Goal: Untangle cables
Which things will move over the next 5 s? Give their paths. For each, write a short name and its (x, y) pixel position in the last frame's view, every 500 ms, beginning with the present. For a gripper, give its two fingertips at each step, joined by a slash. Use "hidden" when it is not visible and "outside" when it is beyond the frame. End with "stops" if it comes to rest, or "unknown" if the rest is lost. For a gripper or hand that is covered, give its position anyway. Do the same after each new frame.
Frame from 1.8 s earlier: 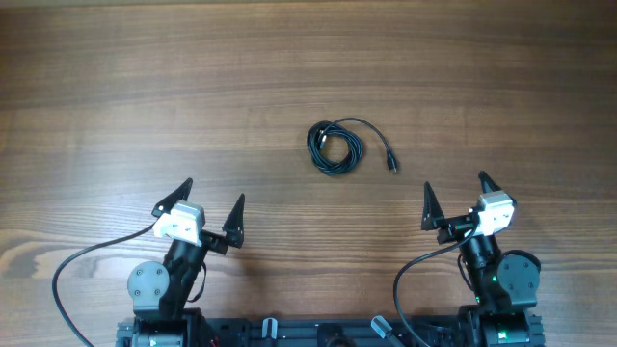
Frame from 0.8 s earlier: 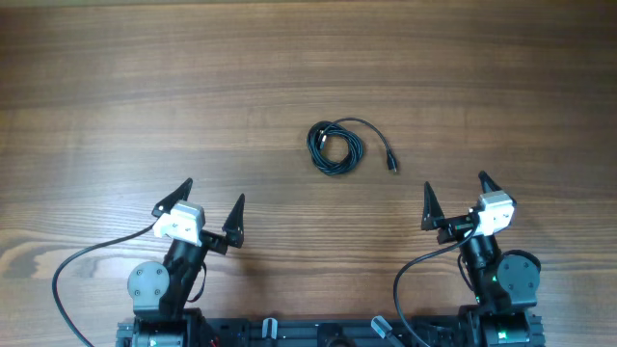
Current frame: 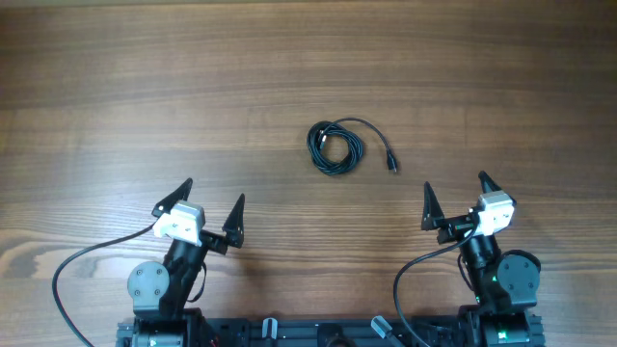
robot's left gripper: (192, 180)/(241, 194) (192, 180)/(241, 194) (192, 180)/(241, 194) (191, 180)/(239, 194) (184, 178)/(233, 187) (183, 173)/(230, 179) (164, 140)/(216, 141) (233, 119)/(274, 118) (256, 95)/(294, 98) (273, 111)/(309, 98) (292, 143)/(318, 132)

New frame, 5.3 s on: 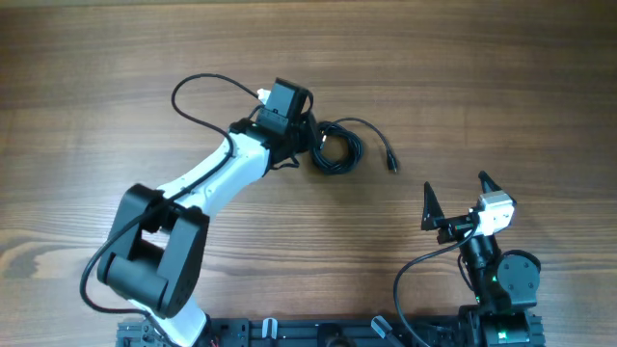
black cable with dark plugs: (347, 145) (346, 144) (338, 133) (324, 94) (328, 83) (332, 89) (335, 96) (329, 97) (319, 94) (325, 95) (329, 102)
black cable with silver plug: (335, 148) (333, 147) (326, 136) (314, 98) (320, 86) (326, 90) (332, 95) (327, 96) (317, 94) (322, 93) (323, 98)
black cable with small plugs: (335, 148) (333, 147) (326, 136) (314, 98) (320, 86) (326, 90) (332, 95) (327, 96) (317, 94) (322, 93) (323, 98)
robot's left gripper: (297, 139)/(319, 131) (303, 149)/(319, 143) (312, 140)/(313, 139) (302, 110)/(302, 109) (318, 109)/(318, 107) (327, 118)/(327, 117) (330, 124)/(330, 123) (326, 124)/(326, 123) (310, 113)/(310, 112) (314, 116)/(314, 115) (315, 117)/(315, 115)
robot's right gripper: (427, 183)/(479, 173) (427, 183)/(479, 173) (427, 183)/(479, 173) (409, 189)/(448, 174) (359, 108)/(384, 102) (313, 121)/(332, 118) (326, 117)/(332, 117) (339, 131)/(344, 132) (344, 121)/(359, 120) (319, 125)/(335, 123) (327, 118)/(328, 118)

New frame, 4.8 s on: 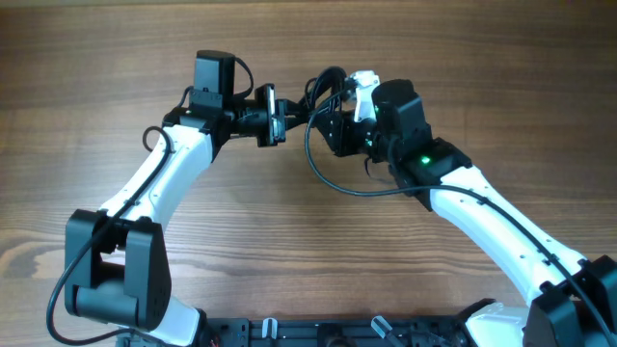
black cable with dark plugs: (326, 95) (333, 113) (338, 130) (332, 119) (338, 150) (335, 168) (330, 171) (330, 170) (323, 164) (325, 156) (322, 129)
black cable with silver plug: (323, 93) (323, 105) (318, 108) (313, 91) (332, 130) (334, 152) (330, 157) (327, 157) (317, 146) (320, 138) (323, 107)
black cable with small plugs: (323, 93) (323, 105) (322, 113) (317, 99) (330, 138) (327, 159) (324, 163) (322, 163) (312, 153) (313, 145) (317, 112)
robot's left gripper: (317, 117)/(316, 116) (308, 114)/(308, 113) (290, 105)/(291, 104) (283, 85)/(283, 85) (317, 119)/(318, 118) (323, 142)/(323, 142) (319, 140)/(319, 140) (314, 144)/(314, 143) (304, 138)/(304, 138) (298, 132)/(299, 132) (314, 89)/(314, 89)
robot's right gripper: (319, 120)/(328, 119) (363, 133)/(364, 133) (379, 158)/(380, 158) (363, 123)/(364, 123) (362, 119)/(384, 113) (338, 138)/(352, 129) (335, 151)/(348, 141) (333, 141)/(355, 125) (334, 131)/(339, 128) (362, 136)/(362, 136) (348, 146)/(372, 149)

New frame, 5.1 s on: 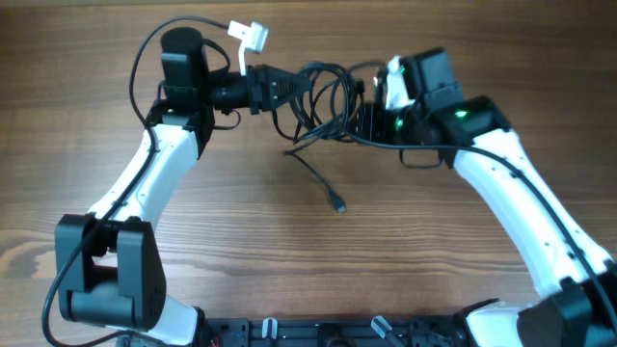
black cable with dark plugs: (322, 123) (308, 89) (330, 114) (336, 123) (329, 123) (325, 117) (331, 112) (339, 108) (354, 106) (367, 105) (368, 116)
black cable with silver plug: (324, 101) (310, 67) (332, 87) (332, 101) (316, 96) (308, 91) (311, 96) (313, 101) (306, 111) (298, 117) (290, 122)
black cable with small plugs: (318, 105) (304, 74) (326, 93) (330, 109) (317, 104) (309, 97) (312, 99) (313, 103) (307, 114) (299, 120) (290, 124)
robot's left gripper: (309, 82)/(309, 83) (288, 50)/(288, 50) (317, 70)/(317, 69) (313, 89)/(313, 89) (280, 82)/(280, 82) (282, 75)/(282, 74) (295, 79)/(295, 79) (279, 100)/(279, 100) (276, 106)/(276, 106) (261, 114)/(262, 113) (232, 125)/(251, 113)
robot's right gripper: (347, 123)/(371, 125) (348, 98)/(378, 101) (331, 82)/(351, 87) (357, 109)/(359, 109) (359, 100)/(375, 100) (322, 123)/(339, 125) (330, 127)/(342, 129) (374, 99)/(375, 99) (391, 58)/(393, 58) (416, 59)/(417, 59) (441, 86)/(443, 86)

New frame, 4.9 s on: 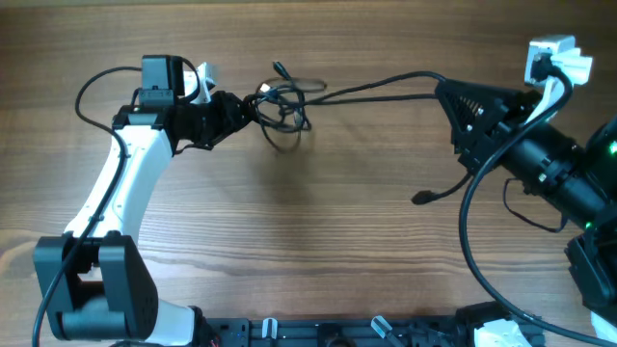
black cable with dark plugs: (371, 109) (353, 143) (378, 175) (403, 207) (387, 186) (344, 130) (325, 101) (313, 98) (302, 96) (299, 92) (350, 76)
black cable with silver plug: (284, 110) (311, 170) (329, 186) (348, 203) (342, 177) (322, 122) (313, 99) (311, 107) (309, 115) (302, 128) (355, 120)
black cable with small plugs: (285, 112) (310, 173) (324, 186) (337, 199) (331, 179) (312, 137) (307, 119) (302, 124) (297, 130) (289, 145) (338, 141)
robot's left gripper: (239, 123)/(253, 113) (260, 132)/(283, 127) (281, 121)/(299, 115) (353, 175)/(373, 183) (362, 198)/(362, 198) (314, 72)/(314, 72) (297, 51)/(297, 51) (298, 41)/(298, 41) (298, 29)/(298, 28) (252, 21)/(252, 21) (225, 53)/(232, 34)
robot's right gripper: (443, 83)/(444, 82) (385, 93)/(398, 97) (389, 95)/(432, 99) (444, 69)/(488, 83) (442, 69)/(486, 84) (381, 63)/(416, 63) (341, 65)/(370, 65) (306, 71)/(328, 65) (298, 59)/(309, 57) (334, 74)/(334, 74) (388, 31)/(388, 31)

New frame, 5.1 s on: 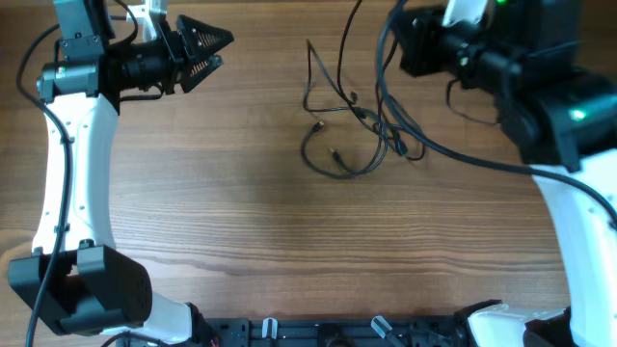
black cable with dark plugs: (362, 72) (362, 63) (386, 58) (410, 53) (468, 34) (476, 82) (545, 69) (560, 93) (575, 116) (578, 120) (578, 120)
black cable with silver plug: (368, 118) (347, 149) (356, 160) (364, 172) (376, 152) (384, 157) stops
black cable with small plugs: (351, 140) (322, 169) (326, 170) (330, 172) (357, 162) stops
robot's left gripper: (223, 59)/(232, 38) (232, 62)/(250, 45) (235, 64)/(255, 46) (258, 68)/(282, 56) (254, 67)/(280, 55) (254, 68)/(280, 56) (250, 72)/(277, 59) (248, 73)/(276, 60) (249, 73)/(274, 61) (214, 86)/(236, 62) (199, 87)/(221, 61)
robot's right gripper: (392, 11)/(393, 11) outside outside outside outside outside outside outside (583, 34)/(614, 71) (371, 103)/(409, 94) (339, 152)/(358, 139)

